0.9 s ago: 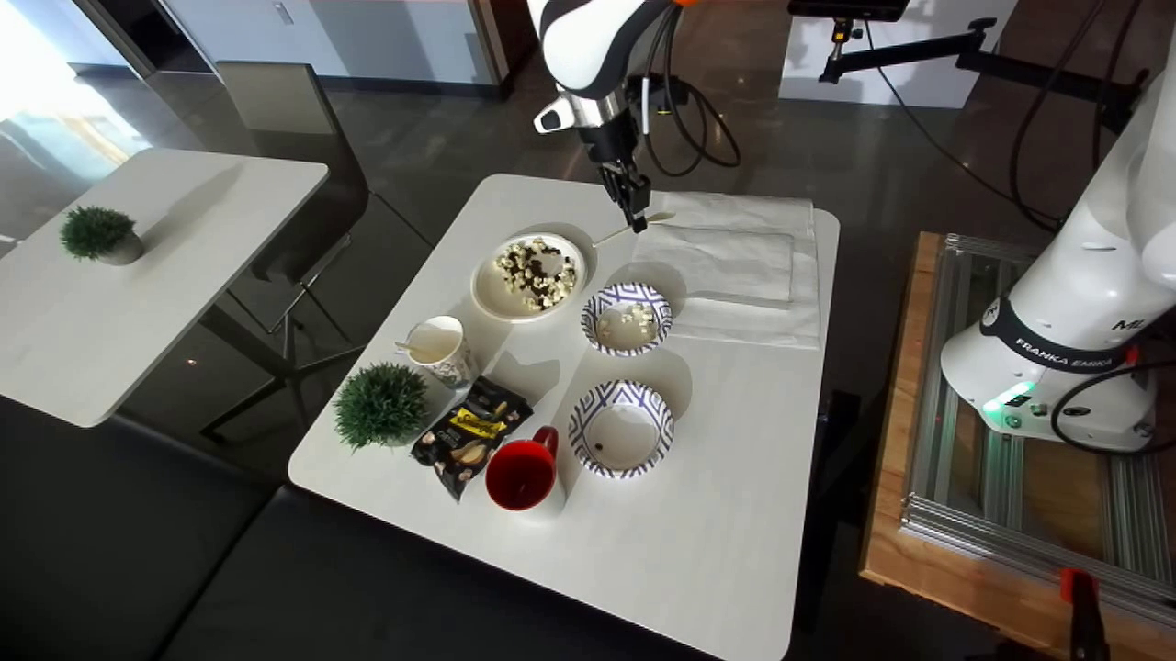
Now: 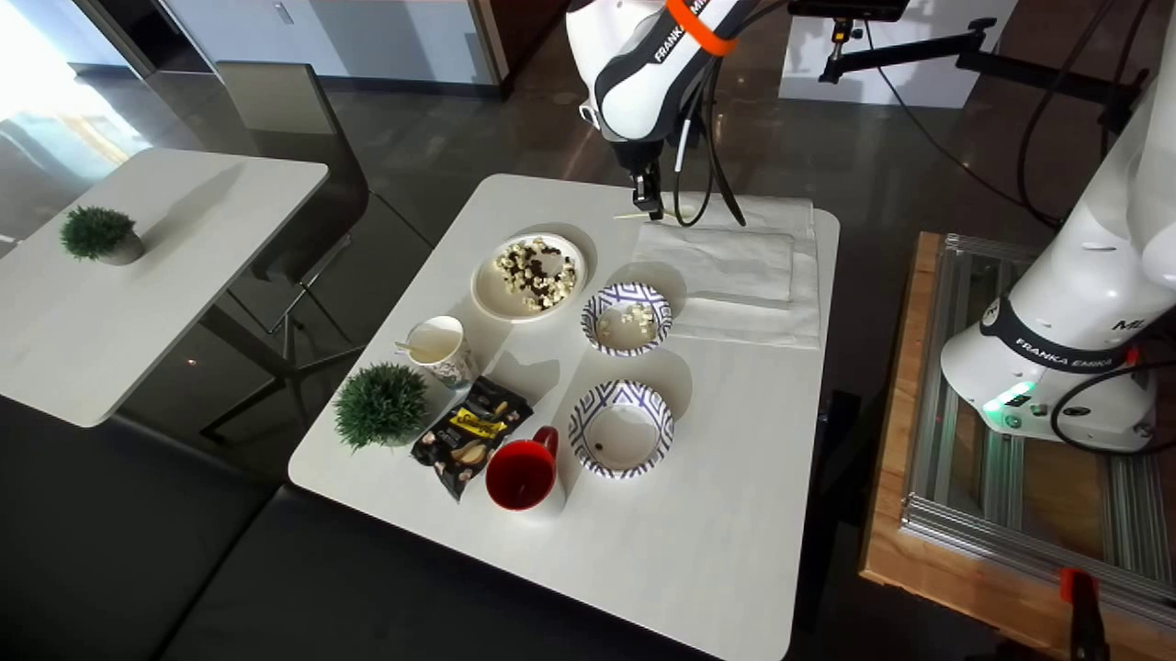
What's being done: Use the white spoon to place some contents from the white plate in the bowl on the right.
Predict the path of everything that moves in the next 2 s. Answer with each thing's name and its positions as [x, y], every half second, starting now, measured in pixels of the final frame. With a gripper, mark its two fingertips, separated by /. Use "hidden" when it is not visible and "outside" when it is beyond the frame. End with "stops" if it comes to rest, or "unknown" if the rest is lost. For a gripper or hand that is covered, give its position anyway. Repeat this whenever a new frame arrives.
white plastic spoon: [654, 215] [654, 215] [652, 229] [648, 238] [645, 241]
gripper: [658, 211]/[657, 217] [657, 212]/[657, 217] [659, 230]/[657, 235] [649, 234]/[646, 239] [652, 219]/[644, 240]

